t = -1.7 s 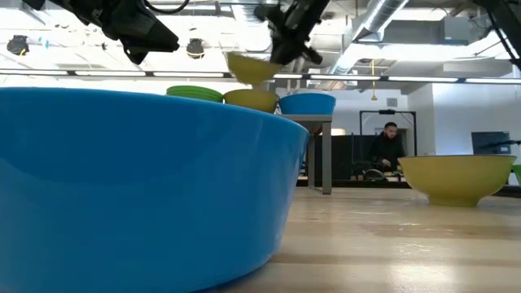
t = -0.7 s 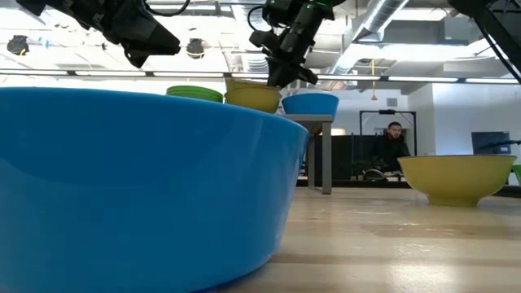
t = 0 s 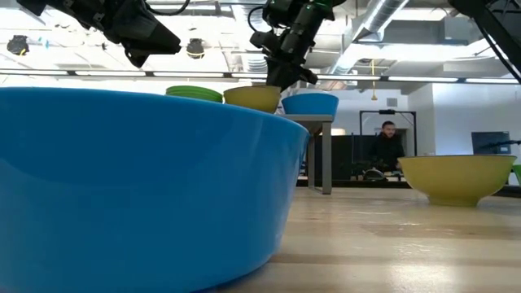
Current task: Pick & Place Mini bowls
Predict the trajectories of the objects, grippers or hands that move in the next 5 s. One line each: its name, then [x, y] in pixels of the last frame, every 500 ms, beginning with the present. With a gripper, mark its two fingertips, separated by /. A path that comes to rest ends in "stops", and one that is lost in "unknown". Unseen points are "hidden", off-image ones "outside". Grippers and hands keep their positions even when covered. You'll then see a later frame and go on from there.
yellow bowl: [456, 179] [456, 179] [456, 179] [456, 179] [456, 179] [456, 179] [456, 179] [456, 179] [456, 179] [455, 179] [447, 173]
robot's left gripper: [181, 50]/[179, 45] [181, 49]/[179, 44] [191, 11]/[189, 4] [202, 10]/[200, 3] outside stops
robot's right gripper: [266, 93]/[270, 96] [266, 92]/[274, 97] [271, 42]/[279, 51] [293, 6]/[297, 18] outside [375, 17]/[371, 31] [439, 100]/[431, 110] [458, 149]/[448, 152] [455, 171]/[446, 169] [461, 203]/[451, 196] [458, 191]/[454, 189]

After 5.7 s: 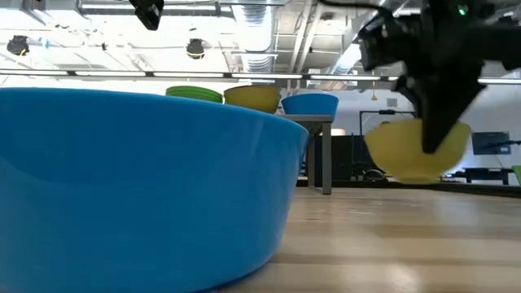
yellow bowl: [418, 151] [339, 72] [282, 29] [260, 24] [263, 45] [262, 63] [261, 78] [260, 79] [258, 81] stops
robot's right gripper: [428, 155]/[428, 155] [346, 72]/[345, 73] [285, 31]/[284, 32] [258, 26]/[258, 26] [261, 54]/[261, 54] [261, 76]/[261, 76] [263, 87]/[263, 86] [263, 87]/[262, 86] [264, 87]/[263, 85] [265, 88]/[263, 85] [267, 87]/[265, 82]

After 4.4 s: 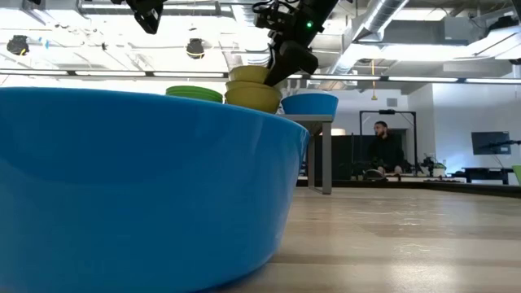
robot's right gripper: [265, 88]/[263, 85] [267, 88]/[266, 83] [267, 83]/[265, 78] [267, 82]/[265, 76] [264, 58]/[261, 53] [300, 39]/[296, 40] outside/[282, 0] [252, 12]/[256, 32] [248, 67]/[253, 90] [229, 104]/[237, 123] [243, 128]/[251, 143]

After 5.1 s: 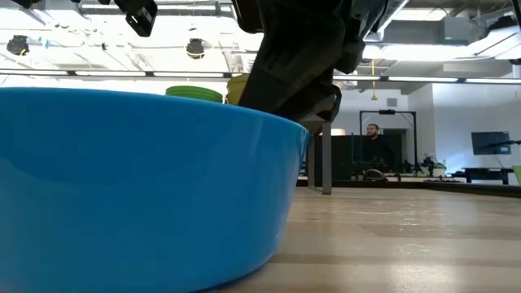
blue bowl: [126, 189] [126, 189] [130, 182] [149, 148] [168, 114] [196, 68] [272, 36] [312, 19] [320, 47] [315, 70] [311, 92]
robot's right gripper: [242, 127]/[250, 142] [239, 127]/[247, 141] [238, 126]/[247, 142] [230, 164]/[239, 177] [237, 171]/[237, 171] [227, 113]/[227, 114] [271, 61]/[271, 61] [315, 7]/[315, 7] [335, 47]/[335, 47] [329, 71]/[329, 71] [320, 88]/[320, 88]

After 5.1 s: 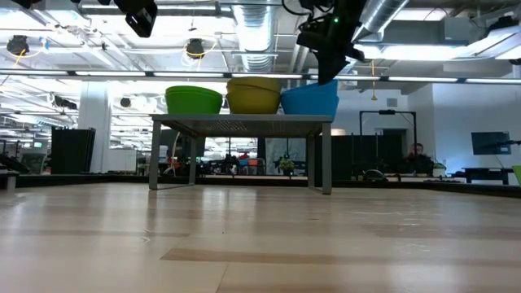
robot's right gripper: [320, 88]/[320, 88] [323, 88]/[326, 89] [322, 89]/[324, 89] [318, 88]/[318, 88] [317, 89]/[318, 89] [315, 87]/[319, 90] [311, 85]/[315, 87] [329, 57]/[333, 62] [385, 10]/[385, 20] [514, 32]/[494, 48] outside

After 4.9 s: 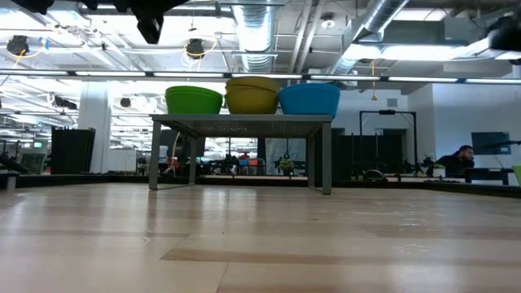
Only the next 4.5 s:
blue bowl: hidden hidden hidden [518, 184] [449, 62] [347, 22] [308, 43] [312, 62] [318, 74] [316, 83]
robot's left gripper: outside [200, 5]/outside [200, 7]/outside [200, 6]/outside [200, 6]/outside [200, 6]/outside [198, 1]/outside outside stops
robot's right gripper: outside outside outside outside [433, 97]/[433, 97] [332, 36]/[332, 36] [312, 45]/[312, 45] [327, 63]/[327, 63] [333, 72]/[333, 72] [328, 77]/[328, 77]

